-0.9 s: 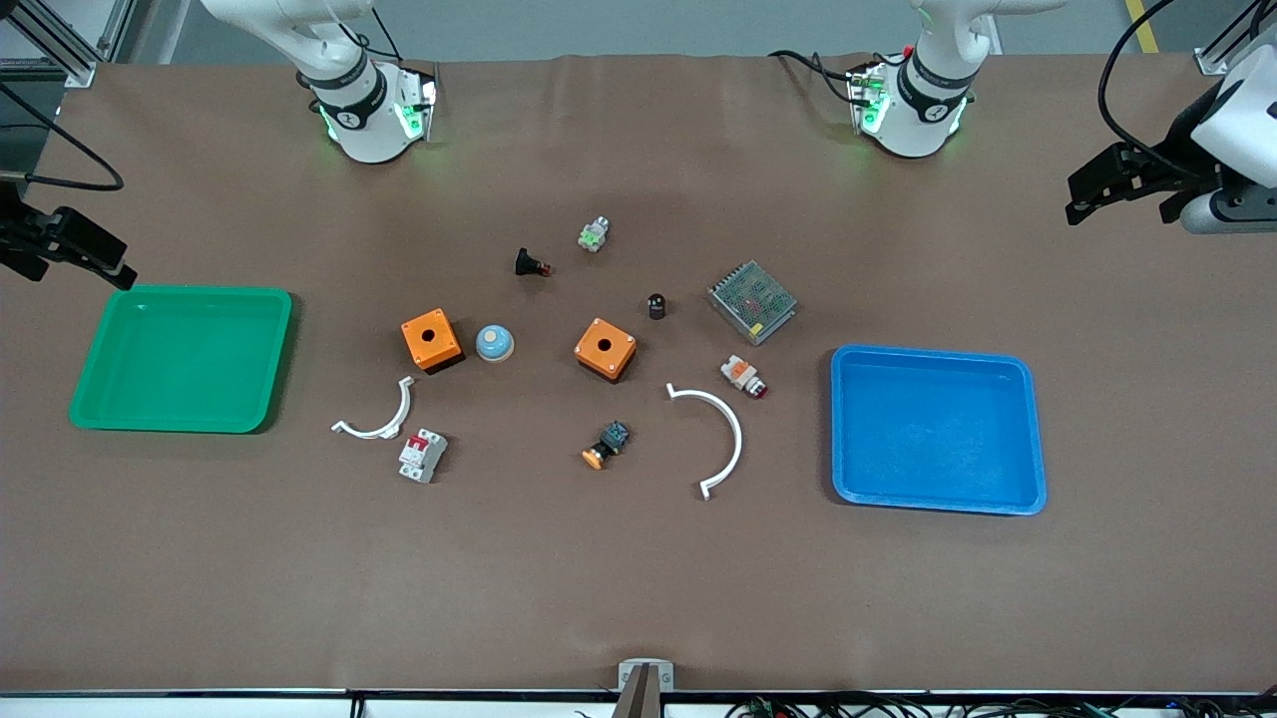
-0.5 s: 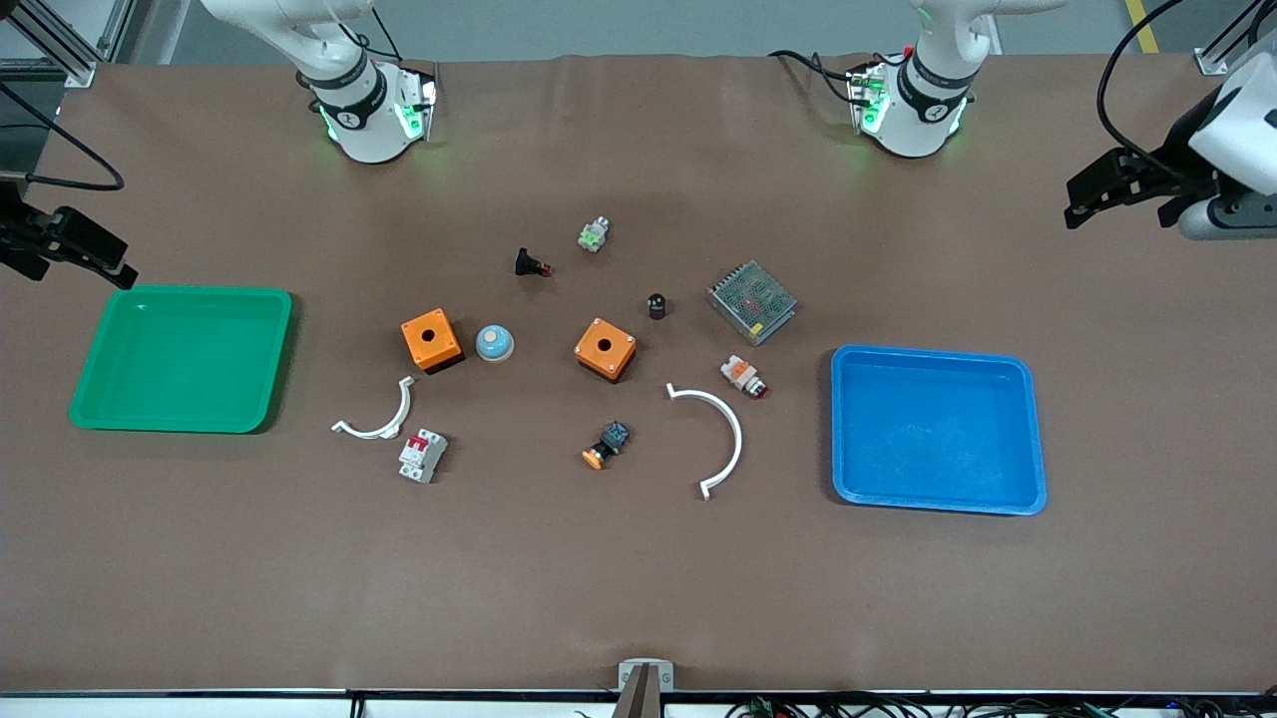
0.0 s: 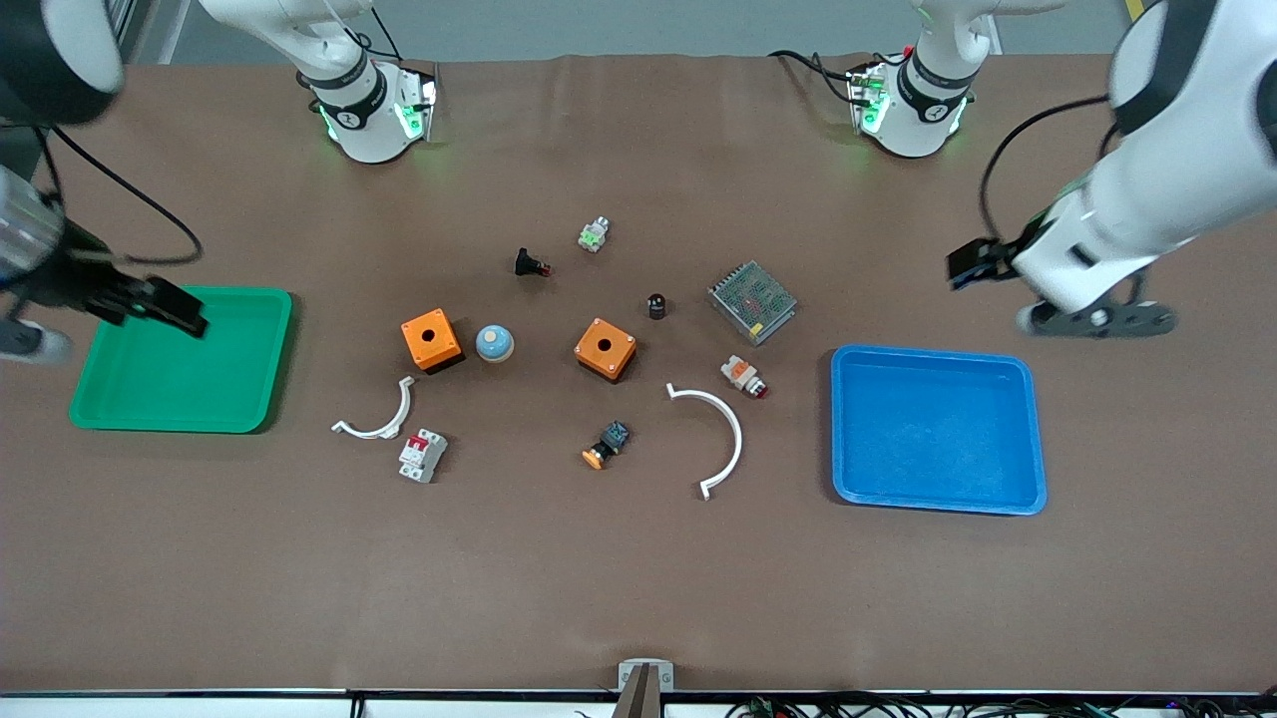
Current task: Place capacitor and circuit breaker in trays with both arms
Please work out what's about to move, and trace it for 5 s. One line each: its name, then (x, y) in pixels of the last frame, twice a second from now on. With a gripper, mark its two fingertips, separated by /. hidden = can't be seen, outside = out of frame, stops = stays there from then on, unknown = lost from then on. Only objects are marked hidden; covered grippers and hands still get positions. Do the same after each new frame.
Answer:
white and red circuit breaker: (421, 455) (421, 455) (421, 455) (421, 455) (339, 428) (231, 391) (230, 382) (228, 373) stops
small black cylindrical capacitor: (657, 305) (657, 305) (657, 305) hidden hidden hidden hidden hidden hidden (958, 429) (958, 429)
robot's left gripper: (955, 284)/(1031, 284) (802, 315)/(865, 305) (690, 315)/(737, 298) (658, 318)/(693, 297) (642, 322)/(669, 301) (647, 323)/(661, 312) (724, 374)/(738, 360) (847, 422)/(862, 409) (946, 442)/(961, 430) (949, 442)/(971, 429) (994, 465)/(1051, 447)
robot's right gripper: (129, 319)/(202, 331) (302, 402)/(357, 427) (372, 454)/(419, 478) (404, 462)/(430, 474) (347, 444)/(367, 452) (215, 405)/(238, 407) (210, 387)/(231, 386) (194, 382)/(230, 379) (152, 387)/(212, 381) (114, 356)/(189, 348) (53, 305)/(138, 312)

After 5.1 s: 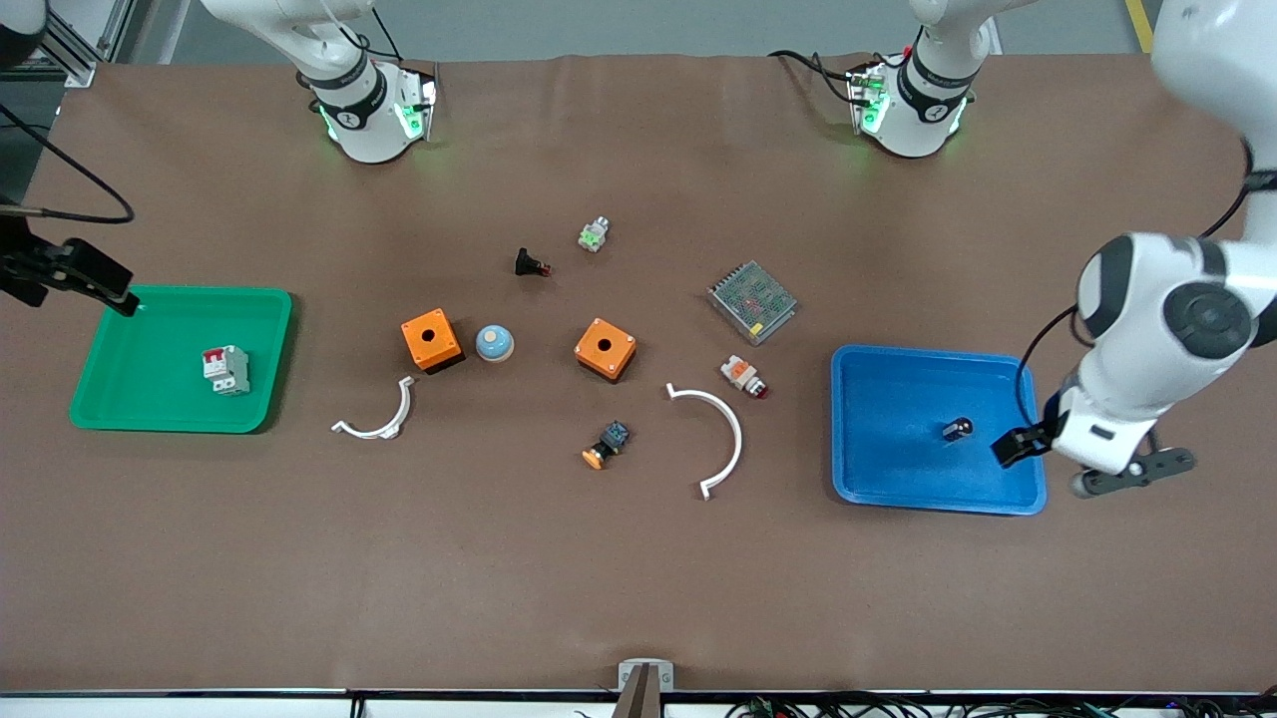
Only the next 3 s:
robot's left gripper: (1008, 461)/(1069, 445) (1066, 363)/(1150, 352) (1087, 275)/(1177, 269) (1126, 228)/(1215, 221) (1122, 227)/(1212, 221) stops
robot's right gripper: (45, 299)/(130, 308) (11, 291)/(95, 302) (24, 284)/(108, 294) (34, 286)/(117, 296) stops

